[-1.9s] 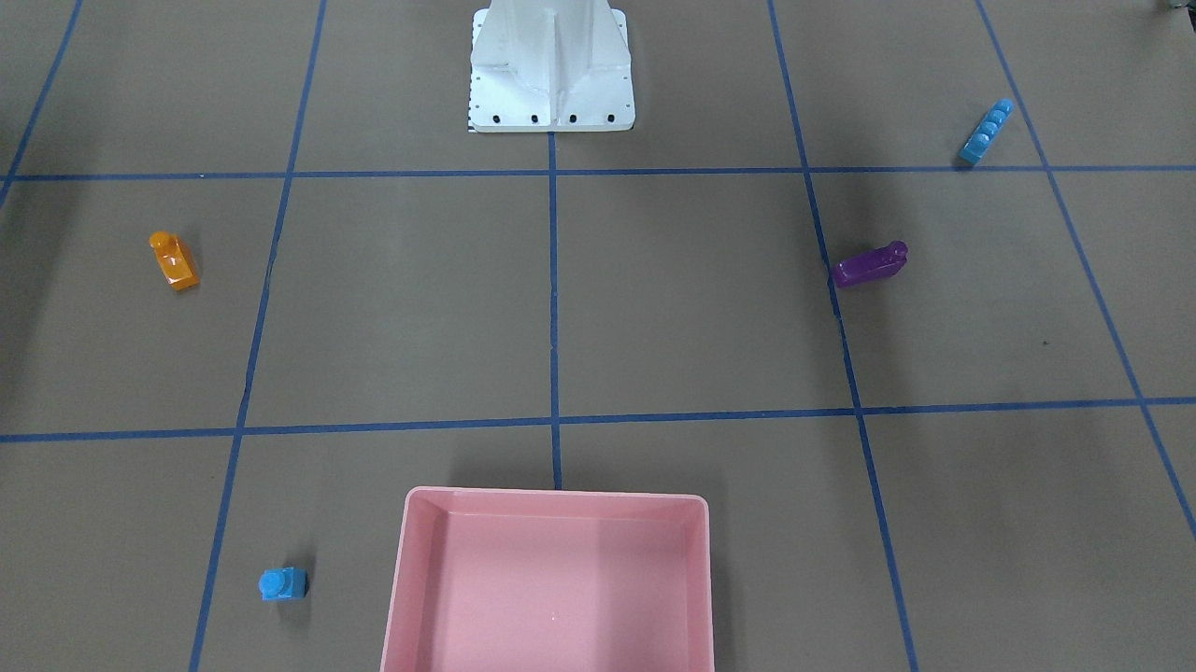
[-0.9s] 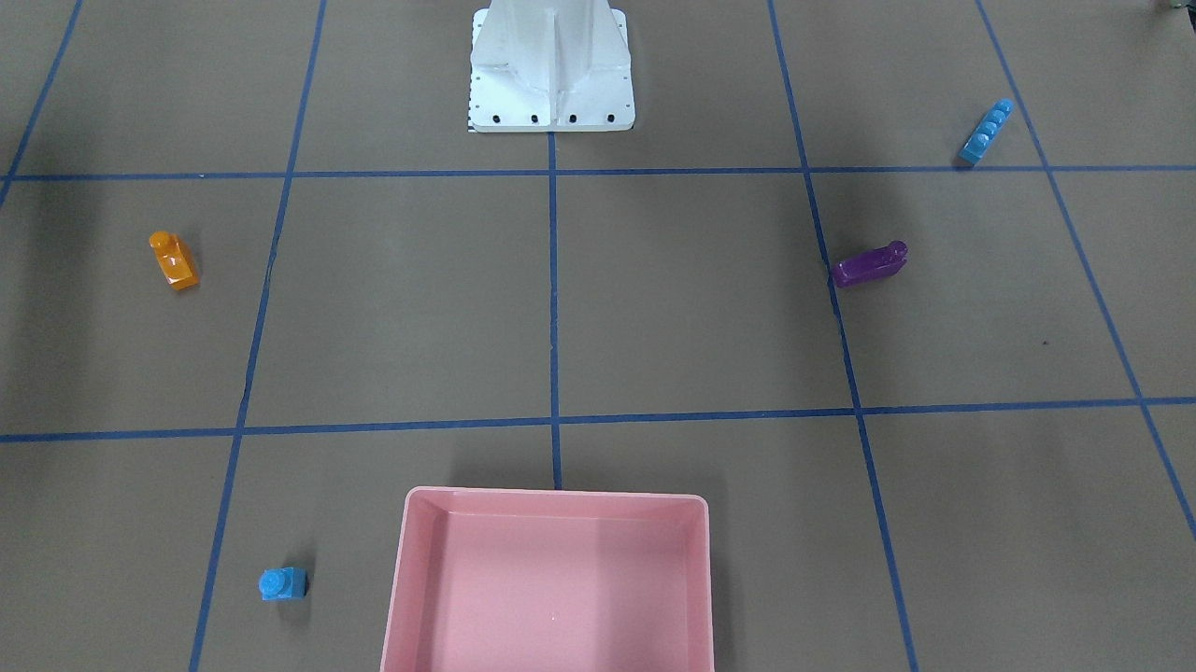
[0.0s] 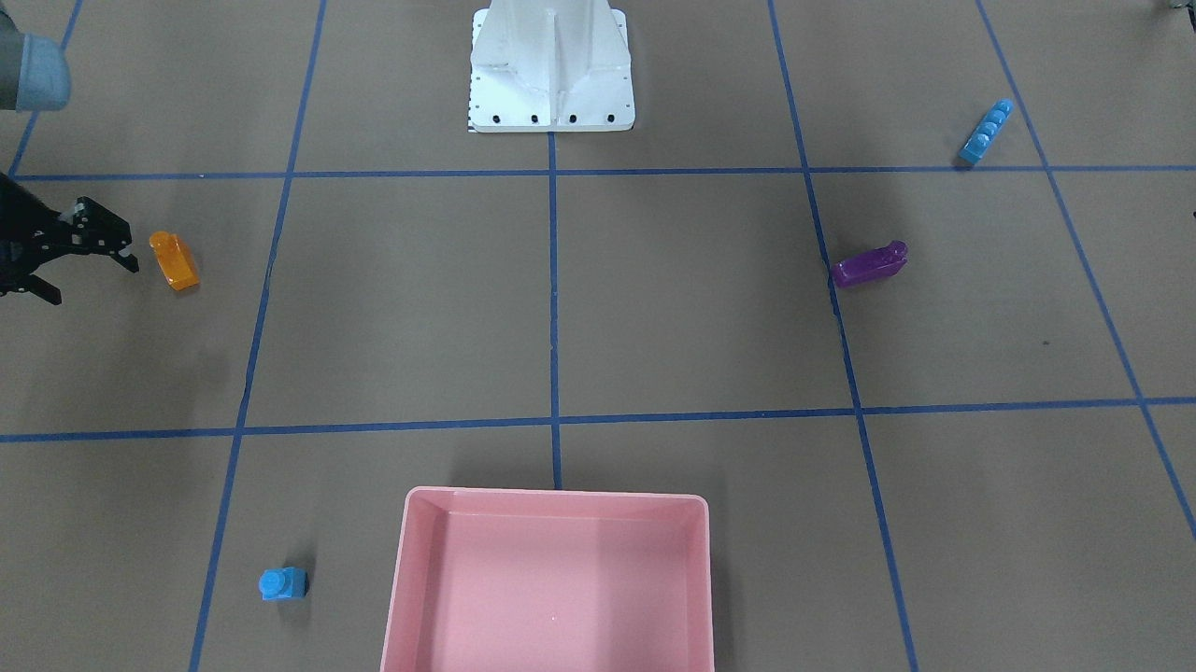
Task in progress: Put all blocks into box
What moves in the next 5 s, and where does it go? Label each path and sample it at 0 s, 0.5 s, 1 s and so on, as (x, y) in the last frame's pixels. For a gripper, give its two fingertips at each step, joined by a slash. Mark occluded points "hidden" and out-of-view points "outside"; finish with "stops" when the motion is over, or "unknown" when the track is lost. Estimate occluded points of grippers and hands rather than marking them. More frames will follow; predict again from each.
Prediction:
orange block: (174, 259) (174, 259) (174, 259) (160, 263) (140, 268) (109, 280) (75, 295) (80, 318) (109, 365) (168, 414) (244, 446)
robot's left gripper: outside outside outside outside outside/(1160, 232) (1095, 263)/(1027, 232) (983, 264)/(926, 223) (920, 277)/(870, 234) (898, 283)/(850, 241) stops
robot's right gripper: (138, 268)/(67, 297) (179, 245)/(113, 273) (202, 236)/(139, 261) (188, 242)/(154, 256) (165, 248)/(141, 258) (103, 258)/(75, 270) (99, 271)/(69, 284) (105, 292)/(73, 304) (127, 335)/(95, 347) (191, 394)/(157, 407) (284, 429)/(249, 441)

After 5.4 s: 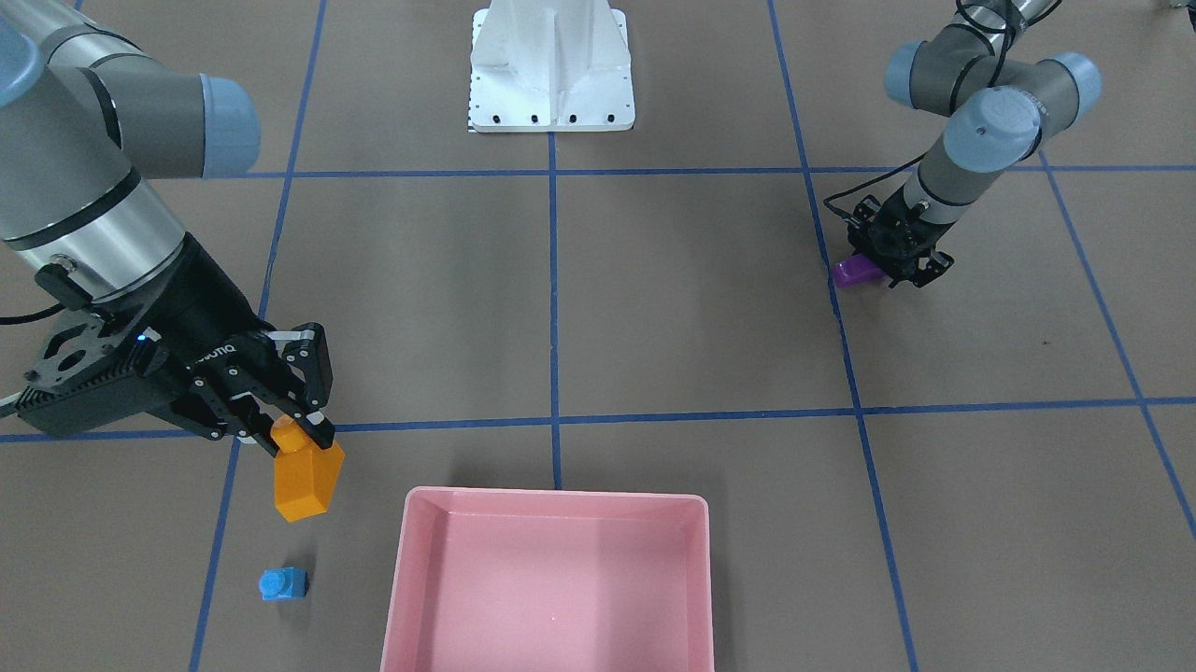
orange block: (306, 472) (367, 514) (426, 551) (481, 580) (508, 592) (519, 598) stops
purple block: (871, 263) (856, 253) (861, 247) (876, 245) (876, 244) (827, 238) (766, 294) (696, 395) (625, 495) (619, 570) (619, 620)
robot's left gripper: (897, 287)/(855, 252) (874, 261)/(855, 248) (861, 241)/(841, 227) (887, 242)/(866, 227) (881, 242)/(859, 227) (835, 232)/(811, 218) (788, 250)/(762, 237) (737, 342)/(708, 332) (633, 468)/(601, 465) (593, 559)/(560, 563) (642, 595)/(599, 606)
robot's right gripper: (329, 441)/(293, 453) (386, 471)/(350, 482) (451, 527)/(414, 535) (496, 552)/(463, 560) (516, 563)/(476, 574) (519, 513)/(426, 525) (385, 460)/(289, 475) (289, 464)/(192, 488) (271, 511)/(180, 543) (277, 557)/(188, 589) (296, 571)/(211, 604)

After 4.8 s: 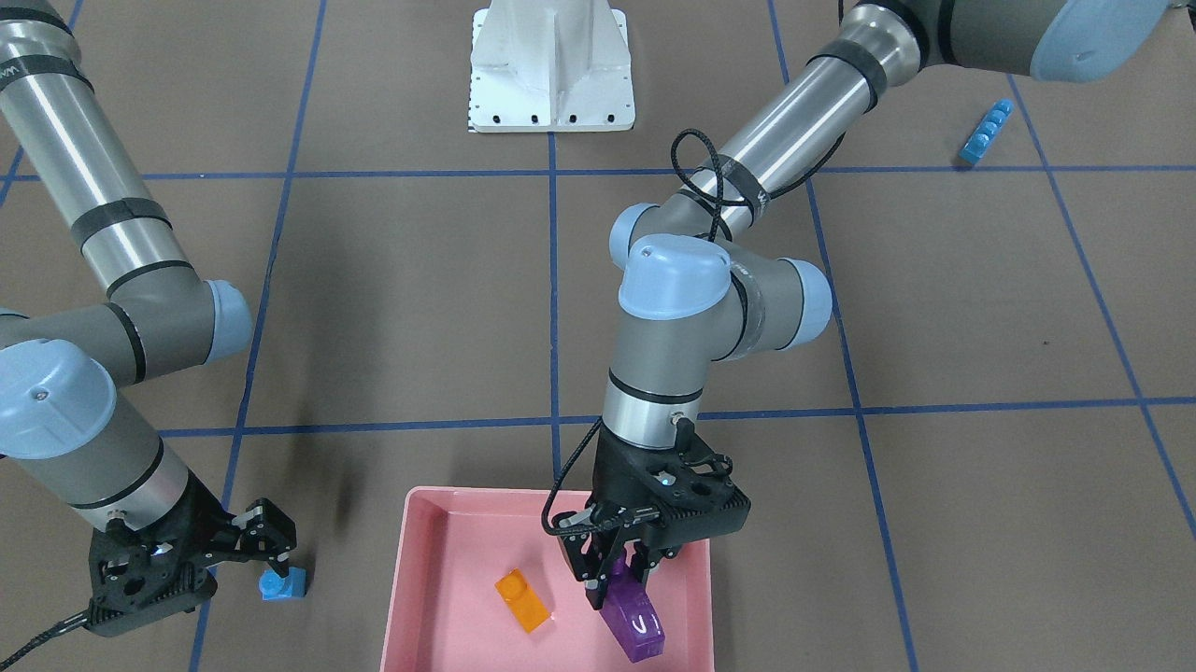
orange block: (523, 601) (520, 599) (518, 597) (518, 597) (518, 597) (518, 597) (518, 597) (518, 597) (517, 597) (504, 574) (495, 558)
purple block: (630, 614) (595, 632) (570, 644) (570, 644) (570, 644) (570, 644) (570, 644) (570, 644) (570, 644) (576, 646) (579, 648)
small blue block: (282, 584) (282, 584) (282, 584) (282, 584) (276, 586) (257, 594) (258, 601) hidden hidden hidden (510, 614)
robot's left gripper: (627, 592)/(595, 600) (664, 588)/(585, 608) (656, 574)/(566, 591) (727, 477)/(635, 486) (861, 372)/(775, 369) (957, 278)/(877, 271) (1008, 232)/(930, 220) (1041, 202)/(965, 185) (1069, 184)/(998, 162) (1089, 164)/(1028, 140) (1103, 137)/(1043, 115)
robot's right gripper: (284, 569)/(198, 602) (321, 569)/(238, 601) (324, 573)/(243, 602) (319, 577)/(242, 604) (297, 593)/(267, 604) (288, 601)/(255, 613) (294, 600)/(257, 613) (441, 585)/(405, 597) (511, 606)/(475, 617) (548, 609)/(473, 627) (541, 558)/(432, 578)

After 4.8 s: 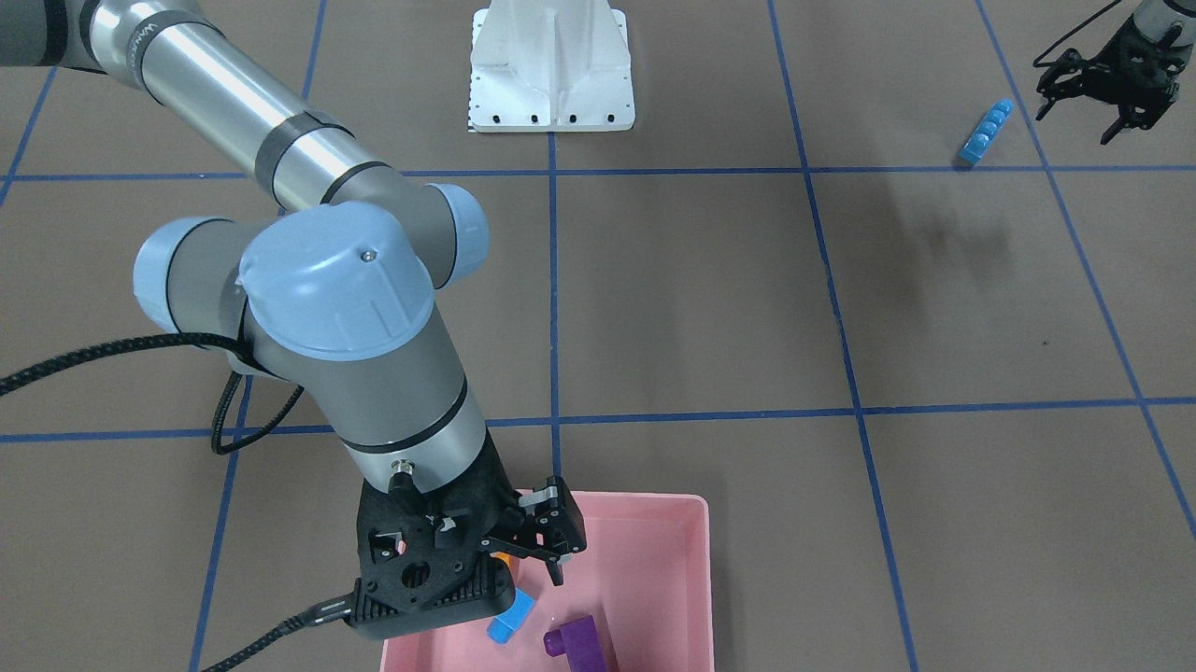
long blue block: (985, 133) (985, 133) (985, 133) (985, 133) (985, 133) (985, 133) (984, 134) (980, 130) (962, 93) (892, 78) (806, 72)
robot's left gripper: (1101, 142)/(1041, 120) (1100, 130)/(1041, 108) (1073, 122)/(1019, 97) (1046, 128)/(996, 102) (1035, 139)/(987, 113) (1023, 142)/(976, 116) (1006, 148)/(965, 124) (990, 144)/(973, 134) (975, 107)/(959, 96) (897, 74)/(881, 62) (811, 90)/(796, 75)
robot's right gripper: (553, 578)/(447, 601) (474, 521)/(365, 540) (397, 493)/(291, 512) (362, 468)/(260, 488) (322, 419)/(225, 438) (299, 370)/(203, 391) (274, 347)/(180, 368) (209, 334)/(114, 355) (101, 328)/outside (51, 320)/outside outside

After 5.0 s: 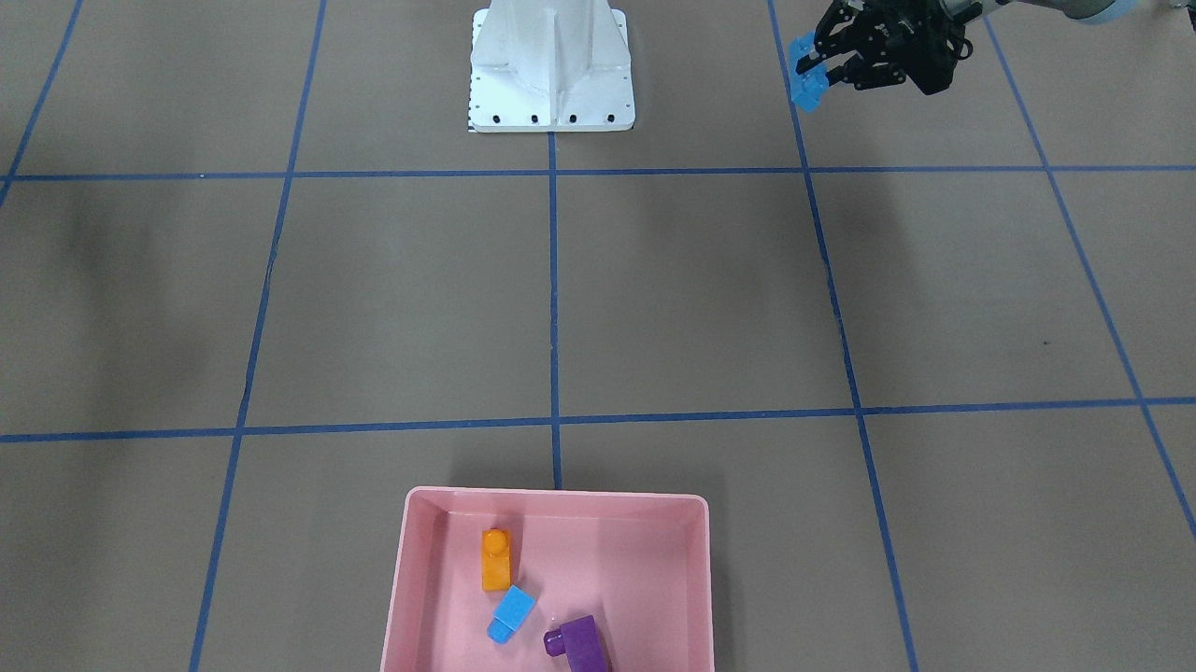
long blue block: (807, 71) (775, 101) (743, 132) (721, 150) (702, 165) (682, 179) (636, 220) (594, 278) (590, 401) (586, 523) (608, 583)
robot's left gripper: (813, 89)/(798, 74) (771, 125)/(756, 109) (750, 155)/(733, 138) (721, 172)/(703, 155) (704, 186)/(685, 170) (690, 196)/(670, 180) (661, 225)/(640, 209) (590, 283)/(566, 268) (523, 404)/(493, 395) (568, 542)/(537, 547) (641, 586)/(616, 597)

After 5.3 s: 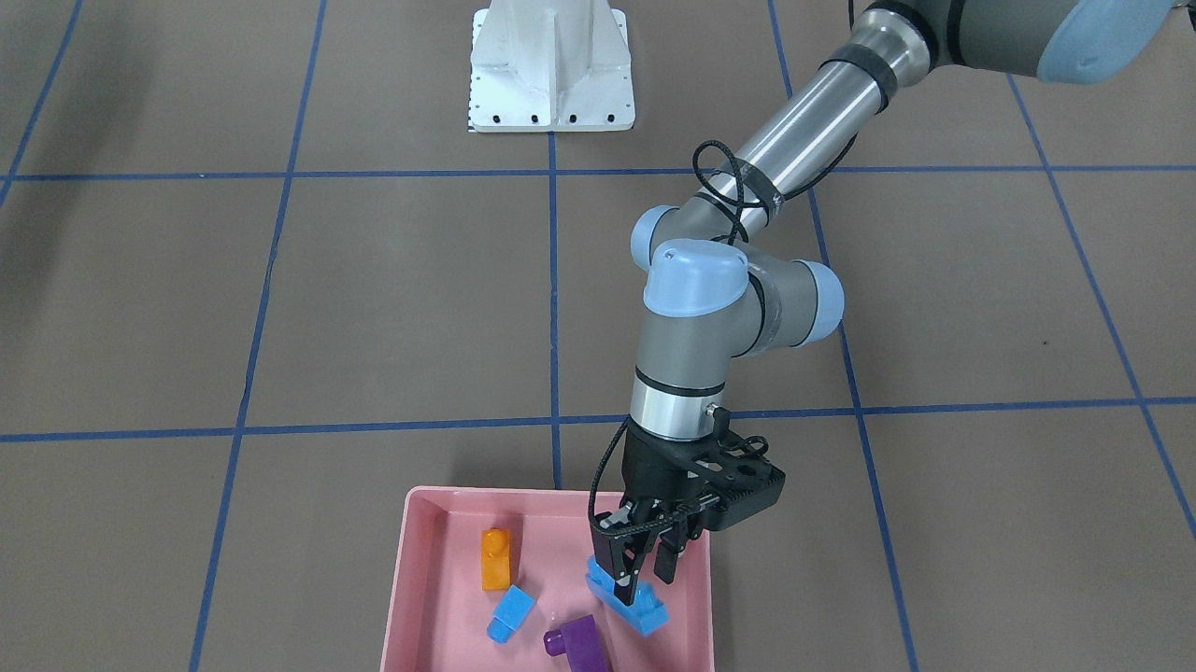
long blue block: (628, 594) (615, 608) (609, 614) (609, 614) (609, 614) (609, 614) (614, 614) (620, 613) stops
green block: hidden hidden hidden (9, 441) (137, 494) (355, 584) (431, 578) (487, 557) (542, 538) stops
robot's left gripper: (657, 583)/(628, 598) (651, 544)/(582, 573) (688, 492)/(621, 520) (797, 456)/(727, 483) (892, 452)/(818, 477) (970, 436)/(891, 454) (1041, 415)/(957, 430) (1059, 400)/(976, 414) (1105, 393)/(1018, 400) (1192, 361)/(1103, 359) outside/(1180, 308)
robot's right gripper: outside outside outside outside (234, 489)/(192, 504) (388, 571)/(349, 584) (504, 592)/(469, 603) (543, 584)/(497, 596) (591, 543)/(494, 563) (461, 442)/(346, 460) (180, 373)/(57, 399)

